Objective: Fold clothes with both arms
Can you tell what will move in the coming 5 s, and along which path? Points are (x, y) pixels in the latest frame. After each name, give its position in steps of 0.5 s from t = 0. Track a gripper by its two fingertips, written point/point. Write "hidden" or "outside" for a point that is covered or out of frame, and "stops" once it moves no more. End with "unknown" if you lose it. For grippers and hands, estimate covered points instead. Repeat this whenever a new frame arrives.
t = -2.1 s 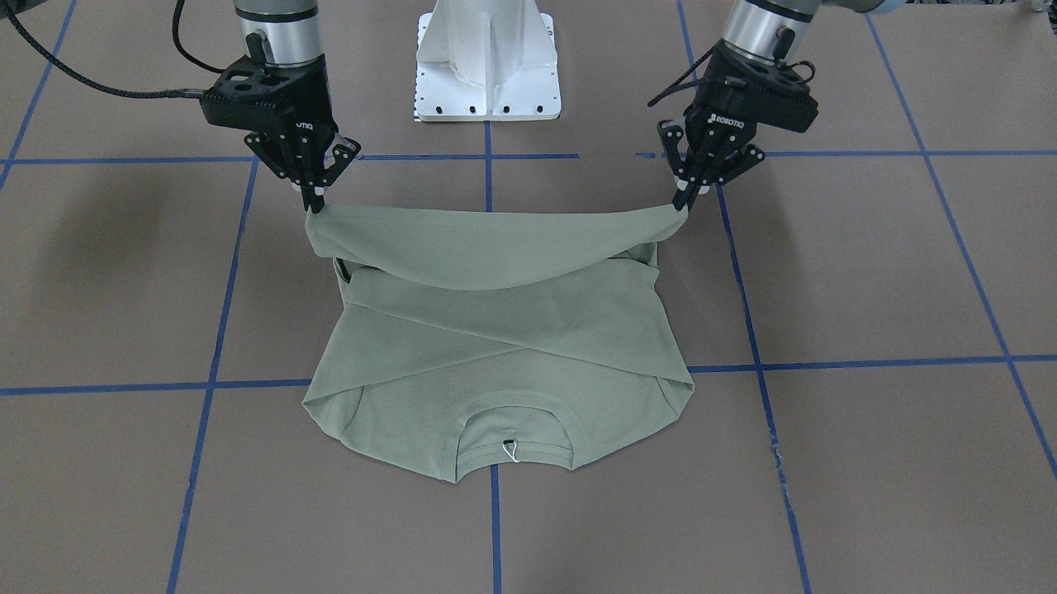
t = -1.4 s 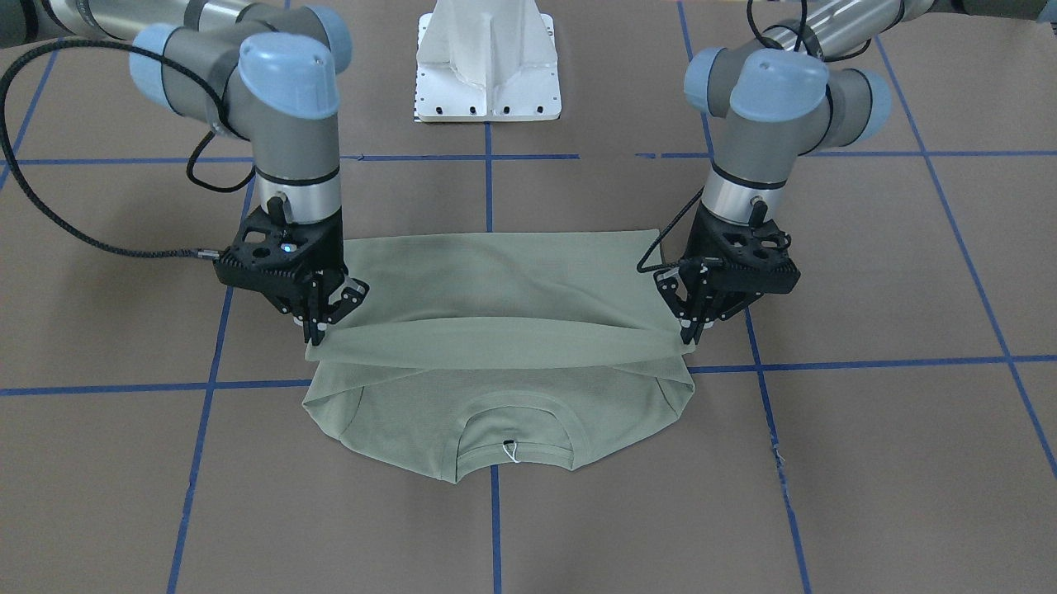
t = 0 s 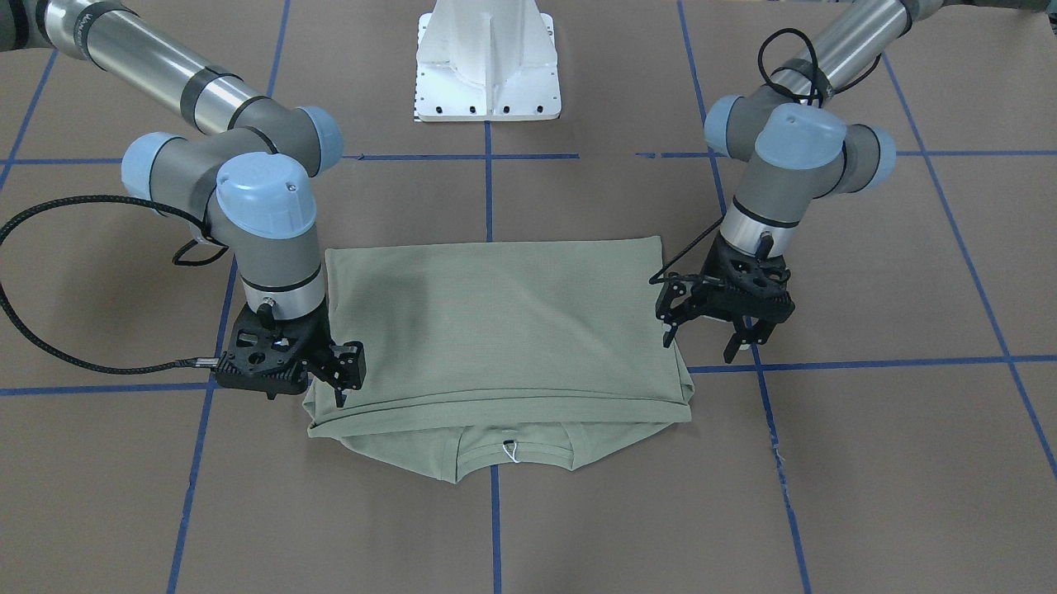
green T-shirt: (500, 351) (500, 351) (500, 351) (500, 351) (500, 351) (544, 382) (589, 412) (610, 425) (622, 432) stops
robot's left gripper: (720, 361)/(672, 348) (721, 286)/(669, 271) (674, 256)/(643, 249) (659, 248)/(634, 242) (656, 249)/(654, 249) (731, 308)/(730, 308) (789, 460)/(787, 460) (827, 515)/(815, 514) (812, 474)/(755, 460) (797, 453)/(731, 434) (796, 451)/(730, 431)
robot's right gripper: (338, 403)/(278, 396) (345, 389)/(276, 383) (347, 387)/(278, 381) (347, 387)/(278, 381) (347, 387)/(278, 381) (346, 386)/(278, 381) (352, 382)/(284, 376) (373, 367)/(307, 363) (449, 372)/(390, 362) (474, 370)/(433, 359) (473, 359)/(437, 349)

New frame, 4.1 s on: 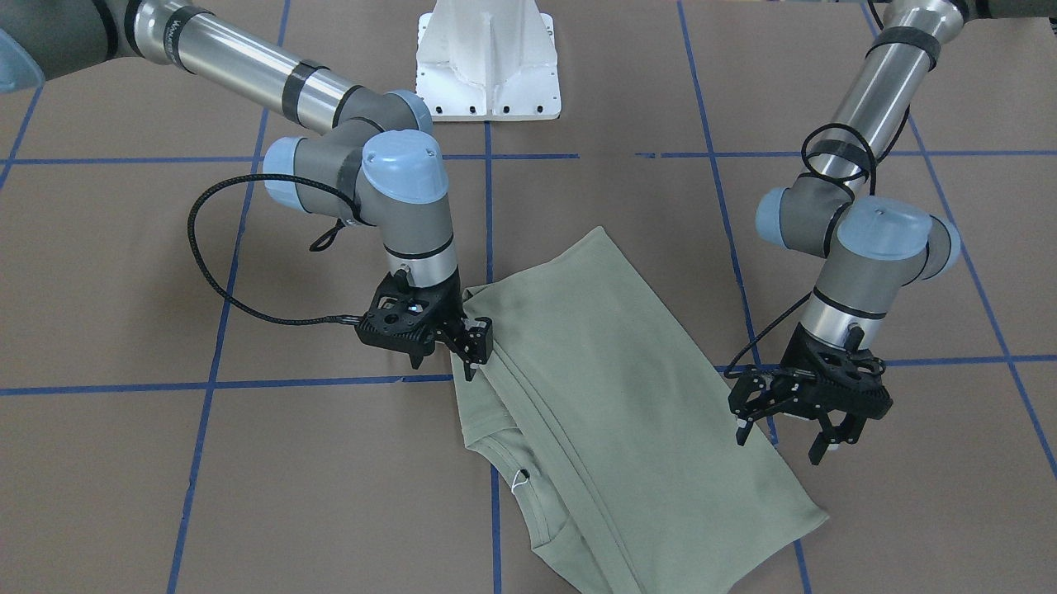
green T-shirt: (626, 434) (626, 434) (626, 434) (626, 434) (624, 432) (586, 405) (547, 378) (514, 355) stops
robot's left gripper: (811, 463)/(743, 445) (797, 452)/(731, 433) (796, 451)/(730, 431) (796, 451)/(731, 431) (795, 450)/(730, 431) (785, 447)/(720, 426) (775, 443)/(711, 421) (769, 440)/(706, 418) (766, 439)/(703, 417) stops
robot's right gripper: (466, 376)/(412, 365) (476, 366)/(435, 354) (471, 359)/(437, 349) (457, 355)/(455, 355) (443, 331)/(441, 331) (411, 225)/(410, 225) (411, 197)/(387, 193) (444, 193)/(388, 196) (446, 196)/(401, 205) (431, 201)/(411, 206) (417, 207)/(416, 207)

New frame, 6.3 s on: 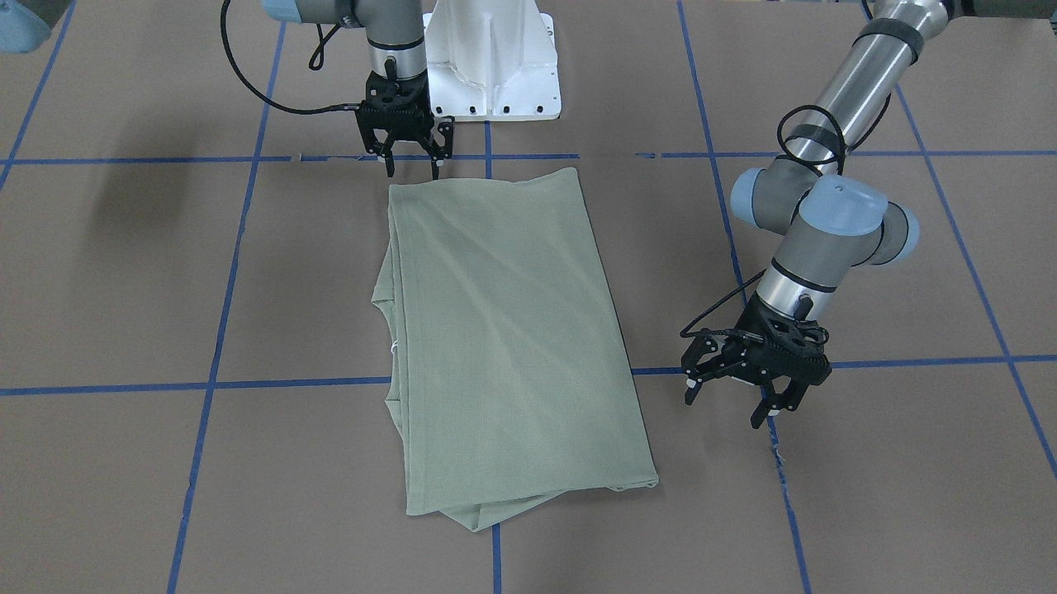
robot's left gripper: (750, 425)/(690, 403) (724, 363)/(668, 342) (663, 226)/(615, 214) (603, 175)/(573, 176) (582, 167)/(556, 170) (578, 166)/(553, 169) (574, 168)/(550, 171) (571, 172)/(548, 175) (560, 175)/(550, 176) (558, 177)/(557, 178) (580, 167)/(555, 167)
robot's right gripper: (433, 179)/(396, 176) (449, 169)/(397, 176) (403, 170)/(356, 176) (388, 180)/(343, 184) stops

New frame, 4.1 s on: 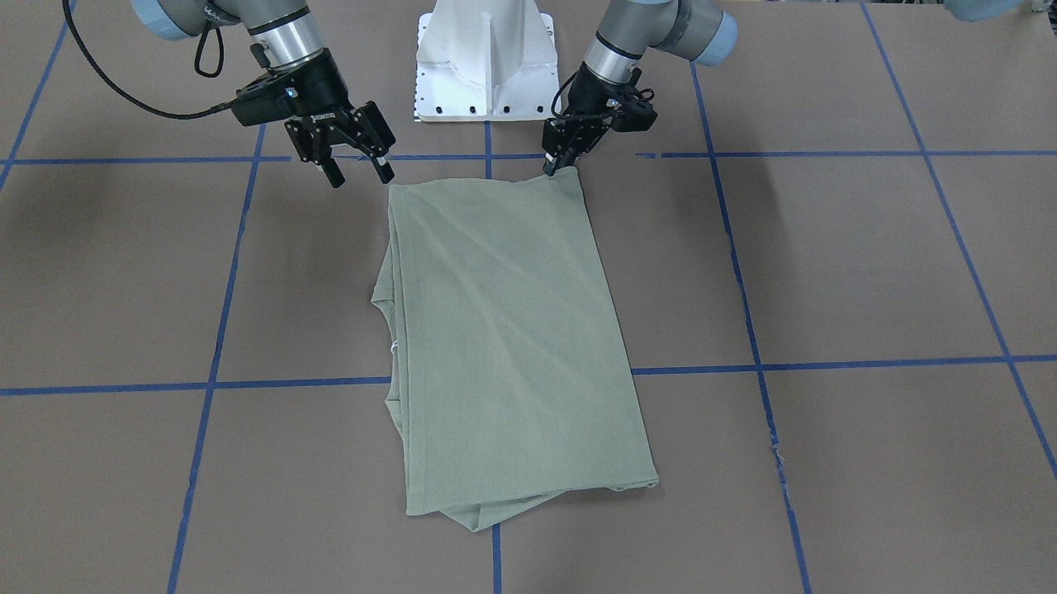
robot's left gripper: (557, 176)/(555, 177) (562, 175)/(554, 175) (583, 167)/(558, 167) (582, 169)/(558, 170) (580, 173)/(558, 174) (575, 176)/(557, 177) (565, 179)/(564, 179) (561, 173)/(560, 173) stops
robot's right gripper: (388, 184)/(343, 187) (389, 184)/(343, 188) (388, 185)/(343, 188) (390, 186)/(344, 190) (390, 186)/(345, 190) (390, 186)/(345, 190) (391, 189)/(346, 191) (404, 204)/(372, 198) (417, 222)/(389, 212) (426, 214)/(396, 203) (426, 212)/(395, 201)

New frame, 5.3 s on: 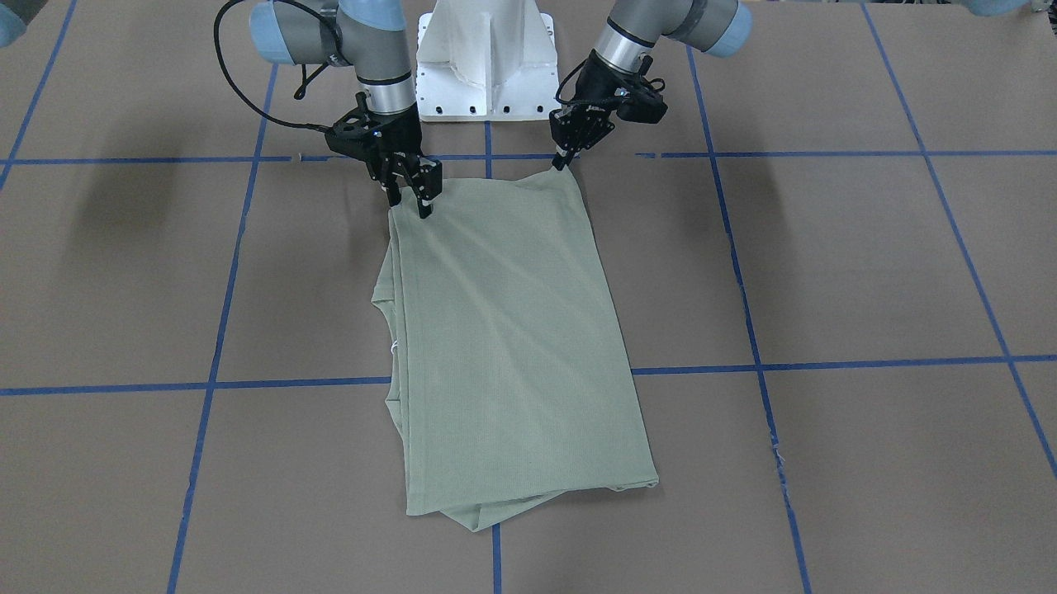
green T-shirt: (507, 350) (507, 349) (505, 337) (497, 300) (489, 262) (492, 288) (495, 313) (496, 322) stops
robot's left gripper: (559, 170)/(558, 170) (559, 170)/(558, 170) (555, 151)/(554, 151) (553, 85)/(552, 85) (551, 103)/(549, 103) (577, 217)/(575, 217) (602, 290)/(600, 290) (620, 336)/(618, 337) (626, 356)/(624, 356) (639, 351)/(605, 348) (662, 344)/(599, 331)
robot's right gripper: (426, 217)/(397, 206) (422, 218)/(416, 216) (420, 202)/(417, 200) (404, 145)/(400, 144) (408, 142)/(405, 141) (415, 231)/(412, 229) (427, 311)/(423, 309) (428, 351)/(425, 349) (432, 376)/(423, 371) (445, 384)/(408, 369) (481, 352)/(425, 332)

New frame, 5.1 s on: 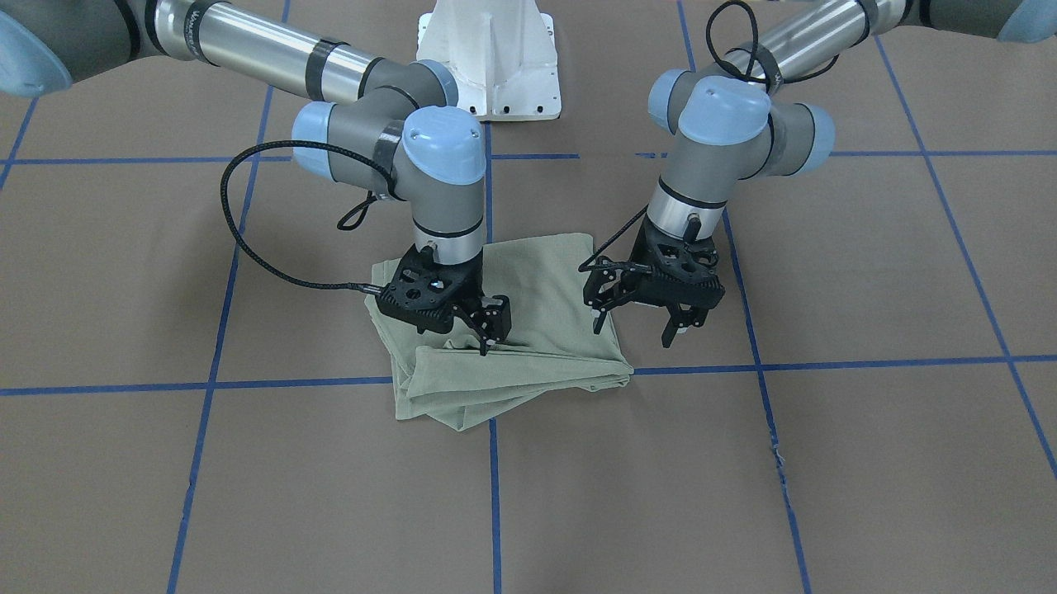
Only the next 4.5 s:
robot's left gripper: (663, 344)/(599, 331) (663, 344)/(600, 331) (664, 344)/(600, 331) (666, 338)/(603, 324) (786, 312)/(716, 290) (1017, 278)/(935, 254) outside/(1050, 199) outside outside outside
robot's right gripper: (487, 340)/(430, 320) (475, 338)/(420, 319) (429, 401)/(370, 382) (422, 447)/(356, 429) (318, 395)/(241, 388) (14, 308)/outside outside outside stops

